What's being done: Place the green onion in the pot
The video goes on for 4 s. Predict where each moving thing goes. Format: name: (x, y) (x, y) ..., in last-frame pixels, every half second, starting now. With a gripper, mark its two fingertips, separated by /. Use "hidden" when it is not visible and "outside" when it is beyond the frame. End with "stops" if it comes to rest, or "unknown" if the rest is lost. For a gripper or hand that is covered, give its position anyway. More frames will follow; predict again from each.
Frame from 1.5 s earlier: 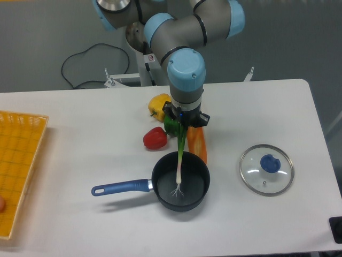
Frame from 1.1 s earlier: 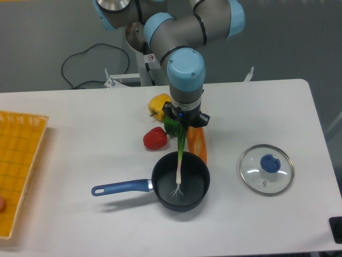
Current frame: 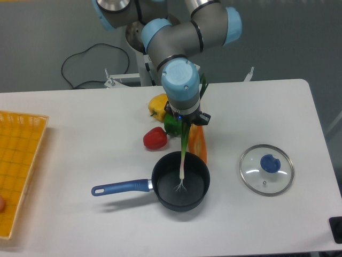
green onion: (185, 131) (186, 133) (186, 135) (186, 136) (186, 138) (184, 147) stops
gripper: (188, 123)/(186, 122) (188, 131)/(185, 130) (187, 134)/(184, 133) (185, 140)/(182, 139) (186, 139)/(183, 138) (192, 142)/(176, 136) (194, 143)/(173, 135) (193, 147)/(166, 138) (189, 158)/(161, 150)

